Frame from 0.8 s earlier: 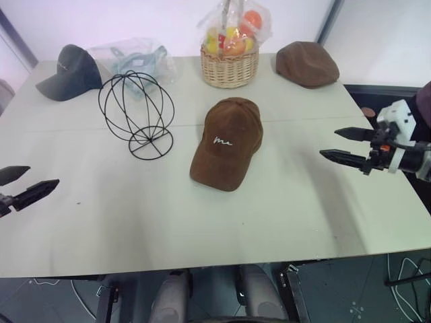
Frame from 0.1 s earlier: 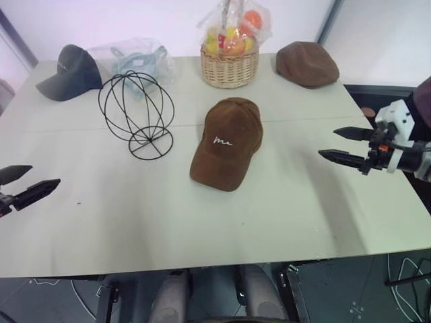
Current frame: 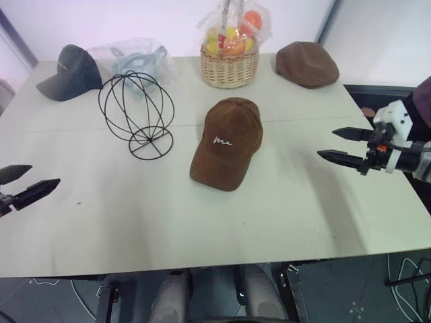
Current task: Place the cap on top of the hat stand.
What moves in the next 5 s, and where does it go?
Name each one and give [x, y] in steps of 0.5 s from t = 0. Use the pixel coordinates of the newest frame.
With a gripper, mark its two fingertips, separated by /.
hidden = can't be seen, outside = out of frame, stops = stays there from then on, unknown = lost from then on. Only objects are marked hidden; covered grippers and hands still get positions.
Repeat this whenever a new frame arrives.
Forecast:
brown baseball cap: [227, 144] [227, 144] [227, 144] [227, 144] [227, 144] [226, 144] [225, 144] [218, 139] [218, 87] [224, 13] [132, 29]
left gripper: [33, 166]/[61, 179] [37, 150]/[61, 168] [40, 135]/[61, 157] [48, 129]/[67, 153] [58, 129]/[76, 151] [59, 128]/[78, 150] [58, 127]/[77, 148] [51, 124]/[71, 146] [43, 121]/[62, 142] [35, 118]/[54, 138] [19, 129]/[40, 147]
right gripper: [331, 132]/[317, 152] [312, 134]/[299, 159] [293, 136]/[282, 166] [268, 150]/[260, 179] [240, 163]/[235, 191] [229, 164]/[224, 191] [220, 163]/[217, 187] [215, 165]/[213, 175] [218, 116]/[217, 121] [225, 42]/[222, 49] [144, 57]/[142, 64]

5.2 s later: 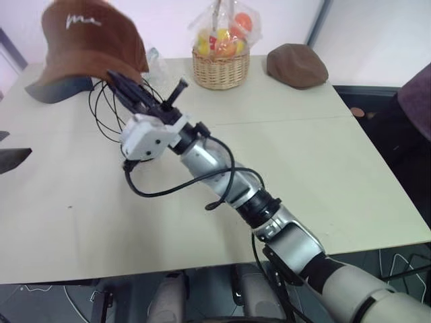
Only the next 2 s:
brown baseball cap: [92, 44] [123, 75] [117, 112] [119, 120] [123, 122]
left gripper: [10, 133]/[32, 150] [7, 134]/[31, 151] [9, 135]/[33, 151] [17, 136]/[40, 152] [22, 146]/[43, 161]
right gripper: [108, 71]/[106, 78] [130, 101]/[129, 108] [124, 141]/[124, 147] [120, 155]/[114, 174] [177, 145]/[165, 180]

